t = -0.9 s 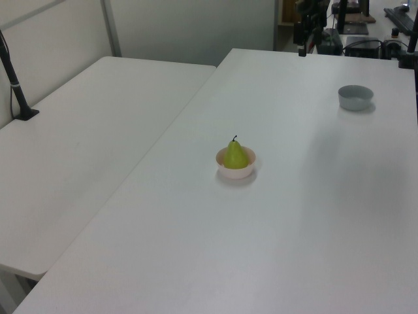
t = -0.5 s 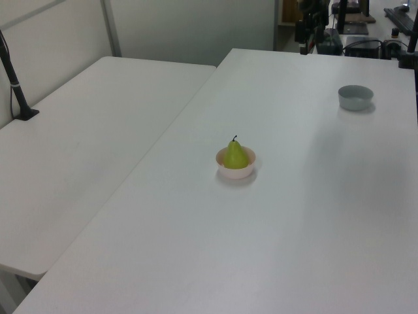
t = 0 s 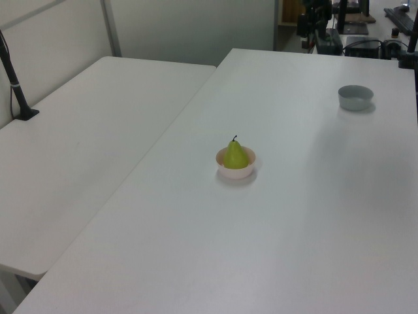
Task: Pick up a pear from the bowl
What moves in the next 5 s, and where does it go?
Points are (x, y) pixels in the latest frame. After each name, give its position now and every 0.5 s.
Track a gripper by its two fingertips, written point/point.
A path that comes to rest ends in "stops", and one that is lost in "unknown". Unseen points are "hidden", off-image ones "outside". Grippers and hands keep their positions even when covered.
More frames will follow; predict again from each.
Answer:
green pear: (236, 157) (236, 157) (236, 157) (236, 157) (236, 157) (236, 157) (235, 157) (235, 157) (232, 152) (237, 108) (281, 85)
gripper: (321, 38)/(306, 49) (299, 46)/(285, 58) (262, 76)/(250, 87) (252, 103)/(239, 115) (247, 135)/(235, 150) (245, 146)/(235, 162) (242, 151)/(232, 167) (239, 155)/(231, 167) (238, 152)/(230, 164) (241, 104)/(233, 114) (284, 81)/(279, 91)

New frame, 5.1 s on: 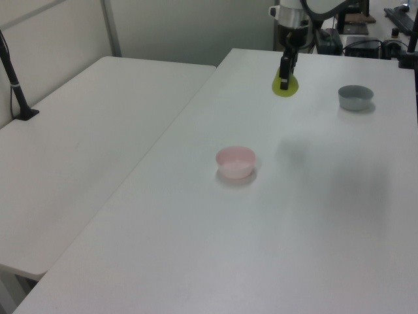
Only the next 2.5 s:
green pear: (285, 83) (291, 102) (293, 118) (294, 125) stops
gripper: (288, 80)/(283, 89) (295, 92)/(291, 102) (294, 116)/(292, 128) (294, 117)/(292, 132) (294, 89)/(290, 105) (311, 58)/(305, 73)

